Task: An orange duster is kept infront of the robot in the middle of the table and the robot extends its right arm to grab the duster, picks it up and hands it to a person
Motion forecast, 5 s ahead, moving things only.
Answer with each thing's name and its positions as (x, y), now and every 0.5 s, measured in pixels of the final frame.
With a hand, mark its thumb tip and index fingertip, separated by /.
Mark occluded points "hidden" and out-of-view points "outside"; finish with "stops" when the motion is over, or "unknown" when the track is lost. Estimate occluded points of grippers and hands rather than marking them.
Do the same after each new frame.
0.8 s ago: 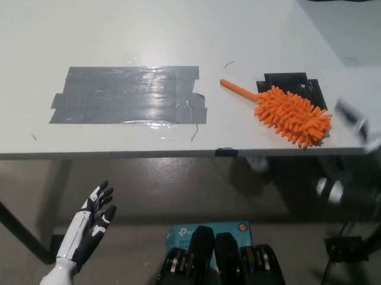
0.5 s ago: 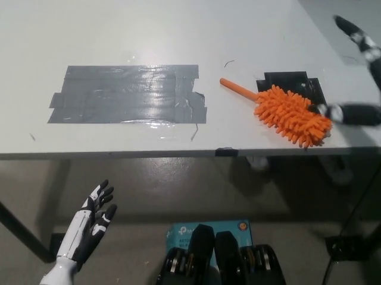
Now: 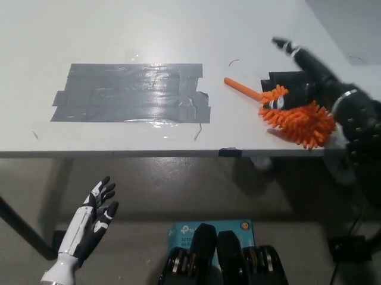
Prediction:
orange duster: (287, 112) (287, 112) (287, 112) (287, 112) (285, 110) (289, 102) (299, 95) (306, 101) (286, 120) (258, 125) (239, 116)
left robot hand: (117, 202)/(108, 177) (119, 202)/(110, 175) (121, 201)/(112, 173) (124, 199)/(114, 172) (125, 198)/(116, 169) (127, 193)/(117, 165) (129, 190)/(119, 162) (130, 192)/(120, 164) (132, 195)/(121, 166) stops
right robot hand: (264, 106)/(273, 40) (276, 132)/(289, 80) (283, 120)/(294, 64) (279, 126)/(291, 70) (275, 126)/(295, 76) (286, 116)/(296, 75) (293, 105)/(303, 73) (291, 105)/(307, 79) (271, 119)/(281, 99) (241, 119)/(238, 105) (222, 107)/(210, 92)

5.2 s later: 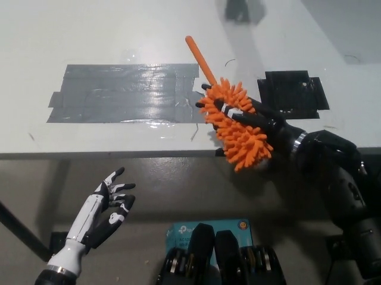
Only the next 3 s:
orange duster: (230, 112) (229, 95) (229, 78) (224, 70) hidden hidden hidden
left robot hand: (133, 197)/(123, 169) (134, 197)/(124, 168) (134, 195)/(126, 167) (135, 195)/(128, 167) (136, 195)/(128, 167) (121, 193)/(126, 169) (124, 200)/(126, 179)
right robot hand: (215, 103)/(203, 86) (217, 81)/(205, 68) (220, 64)/(206, 53) (229, 64)/(214, 52) (263, 79)/(236, 43) (275, 167)/(291, 95) (286, 212)/(299, 168)
human hand: outside (218, 58)/(198, 71) (224, 39)/(209, 41) (224, 30)/(210, 35) outside outside outside

